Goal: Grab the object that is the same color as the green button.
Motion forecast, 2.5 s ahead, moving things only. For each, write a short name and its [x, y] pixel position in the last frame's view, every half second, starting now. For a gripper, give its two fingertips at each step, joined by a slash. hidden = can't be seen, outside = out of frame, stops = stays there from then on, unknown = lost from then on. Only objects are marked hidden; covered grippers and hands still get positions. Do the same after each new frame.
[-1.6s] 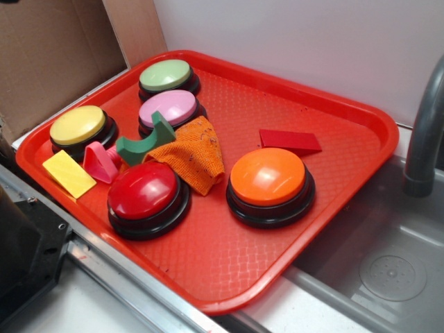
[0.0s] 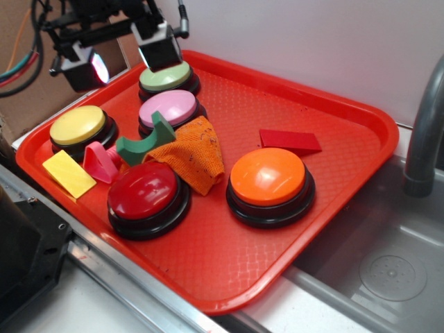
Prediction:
green arch block: [146, 142] [147, 143] [148, 144] [154, 143] [158, 141] [133, 107]
robot's right gripper: [112, 88]/[171, 71] [141, 124]/[195, 104] [159, 144]/[208, 126] [172, 139]/[202, 129] [176, 133]/[197, 127] [149, 83]/[173, 79]

